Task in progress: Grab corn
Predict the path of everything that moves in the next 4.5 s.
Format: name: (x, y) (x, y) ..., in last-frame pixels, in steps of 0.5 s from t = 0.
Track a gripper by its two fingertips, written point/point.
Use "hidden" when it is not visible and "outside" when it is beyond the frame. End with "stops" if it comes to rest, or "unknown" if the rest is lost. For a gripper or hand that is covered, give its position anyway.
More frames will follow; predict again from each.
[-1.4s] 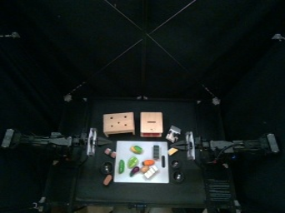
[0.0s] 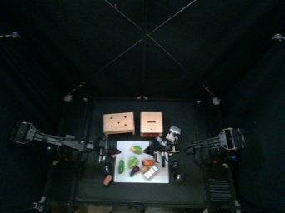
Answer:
right gripper: (143, 150)/(143, 152) (138, 146)/(137, 153) (134, 144)/(134, 153) stops

